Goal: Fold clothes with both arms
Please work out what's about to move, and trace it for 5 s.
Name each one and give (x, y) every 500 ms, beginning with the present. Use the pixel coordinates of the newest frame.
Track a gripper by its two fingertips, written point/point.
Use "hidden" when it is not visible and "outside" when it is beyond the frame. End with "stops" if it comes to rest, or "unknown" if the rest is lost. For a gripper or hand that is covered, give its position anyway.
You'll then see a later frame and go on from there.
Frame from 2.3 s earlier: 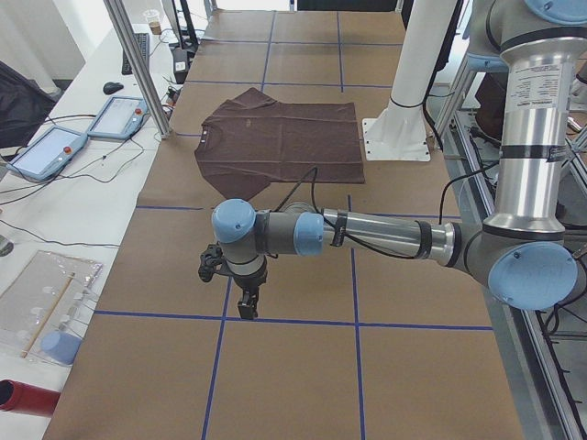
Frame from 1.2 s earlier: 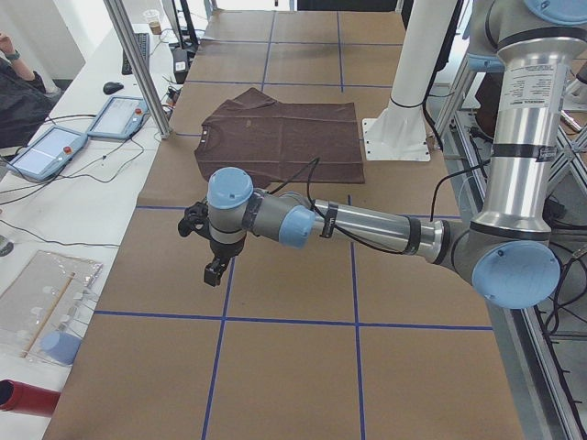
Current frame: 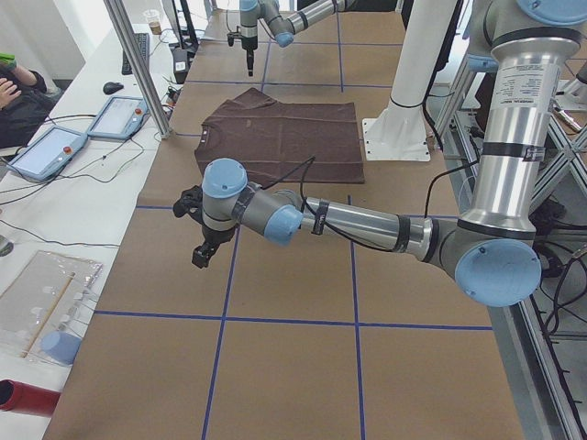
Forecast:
robot's left gripper: (205, 264)/(226, 241) (205, 264)/(226, 240) (205, 263)/(226, 240) (205, 262)/(226, 239) (205, 263)/(226, 240) (205, 264)/(226, 241) (205, 265)/(226, 241) (205, 265)/(226, 242) (204, 264)/(226, 241) (199, 244)/(216, 220) (222, 212)/(229, 189)
robot's right gripper: (252, 76)/(252, 68) (252, 90)/(254, 80) (251, 93)/(253, 83) (252, 95)/(254, 86) (253, 94)/(254, 89) (251, 93)/(251, 92) (247, 93)/(247, 93) (247, 106)/(247, 106) (250, 120)/(249, 118) (248, 118)/(248, 110) (245, 90)/(246, 82)

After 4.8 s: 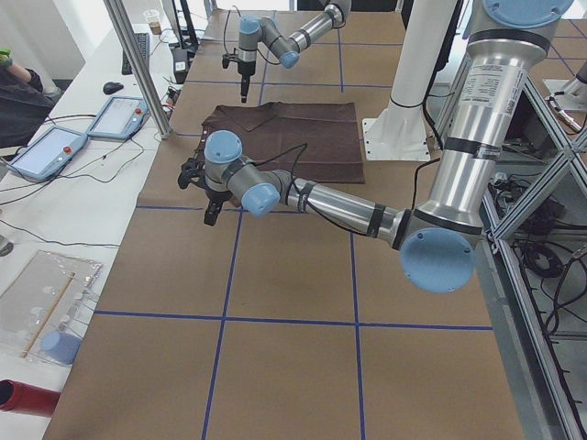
robot's left gripper: (211, 224)/(222, 200) (232, 204)/(235, 182) (232, 203)/(233, 184) (231, 210)/(232, 191) (231, 208)/(233, 190) (233, 209)/(234, 191) (236, 210)/(237, 193) (235, 207)/(236, 198) (238, 195)/(238, 194) (240, 165)/(240, 165) (236, 145)/(236, 145)
robot's right gripper: (245, 105)/(247, 96) (250, 76)/(250, 67) (253, 71)/(252, 62) stops

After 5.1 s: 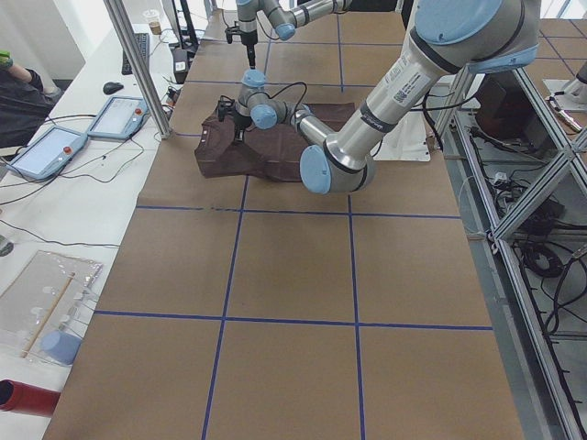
robot's left gripper: (236, 144)/(236, 144) (240, 142)/(240, 141) (241, 147)/(241, 135) (254, 160)/(254, 142) (270, 165)/(270, 146) (273, 166)/(273, 148) (273, 166)/(274, 147) (273, 166)/(274, 147) (273, 166)/(274, 147) (282, 169)/(281, 150) (328, 178)/(323, 160)
robot's right gripper: (254, 73)/(253, 63) (255, 73)/(254, 63) (256, 75)/(256, 66) (272, 85)/(274, 77) (318, 94)/(320, 86) (346, 105)/(346, 96) (352, 108)/(352, 98) (353, 108)/(352, 101) (352, 106)/(352, 105) (351, 104)/(351, 103) (349, 102)/(349, 101)

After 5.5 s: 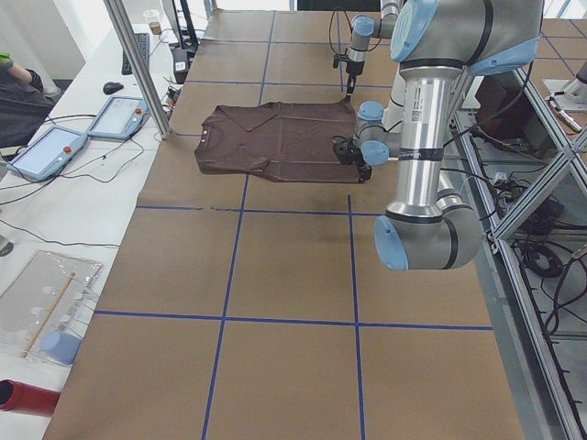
dark brown T-shirt: (281, 141) (281, 141) (281, 142) (282, 142) (283, 142) (286, 137) (288, 134) (285, 134) (281, 135) (273, 136) (266, 136)
robot's left gripper: (360, 182)/(350, 166) (367, 186)/(356, 171) (366, 187)/(356, 175) (362, 184)/(358, 179) (361, 177)/(361, 176) (364, 156)/(363, 155) (368, 135)/(368, 135) (367, 135)/(367, 135) (341, 133)/(341, 133) (303, 137)/(303, 136) (268, 153)/(268, 152)
robot's right gripper: (348, 101)/(348, 101) (347, 100)/(347, 100) (347, 100)/(347, 100) (346, 99)/(346, 99) (345, 97)/(345, 96) (351, 85)/(351, 85) (363, 74)/(363, 74) (353, 75)/(353, 74) (313, 81)/(313, 81) (277, 84)/(277, 84) (255, 86)/(255, 85)

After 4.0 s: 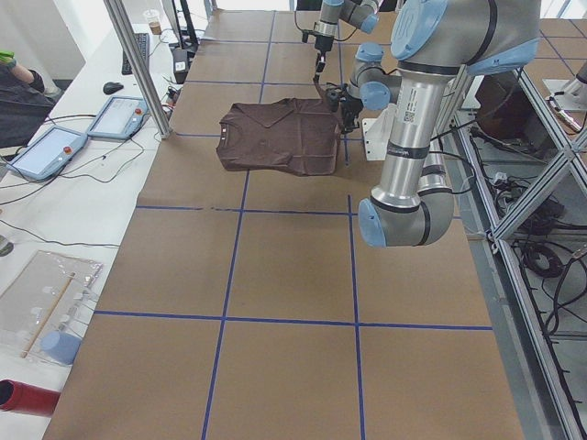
dark brown T-shirt: (282, 135) (274, 136) (267, 136) (263, 137) stops
robot's left gripper: (344, 134)/(344, 133) (306, 136)/(306, 135) (271, 152)/(271, 151) (250, 163)/(250, 163) (242, 164)/(242, 163) (237, 162)/(237, 162) (236, 163)/(236, 160) (235, 165)/(235, 150) (236, 157)/(236, 141) (236, 154)/(237, 138) (237, 151)/(238, 134)
robot's right gripper: (317, 81)/(317, 81) (280, 84)/(280, 84) (256, 85)/(256, 85) (244, 89)/(244, 88) (242, 89)/(242, 89) (241, 89)/(241, 89) (242, 92)/(241, 88) (248, 94)/(246, 85) (276, 98)/(276, 89) (287, 104)/(287, 96) (290, 103)/(290, 100)

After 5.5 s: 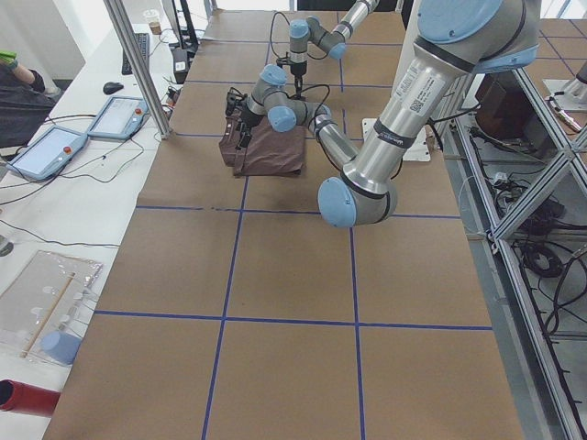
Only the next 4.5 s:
dark brown T-shirt: (264, 136) (287, 124) (308, 114) (307, 114) (306, 114) (306, 114) (303, 117) (294, 127) (282, 132) (270, 136)
robot's left gripper: (237, 149)/(238, 132) (240, 145)/(240, 128) (256, 147)/(255, 129) (304, 155)/(296, 139) (323, 159)/(314, 144) (319, 155)/(313, 148) (305, 150)/(305, 150) (269, 159)/(269, 158) (226, 160)/(226, 160) (214, 152)/(214, 151)
robot's right gripper: (298, 99)/(298, 99) (337, 87)/(337, 87) (359, 86)/(358, 83) (331, 80)/(329, 74) (315, 76)/(315, 71) (313, 75)/(313, 71) (313, 74)/(313, 70) stops

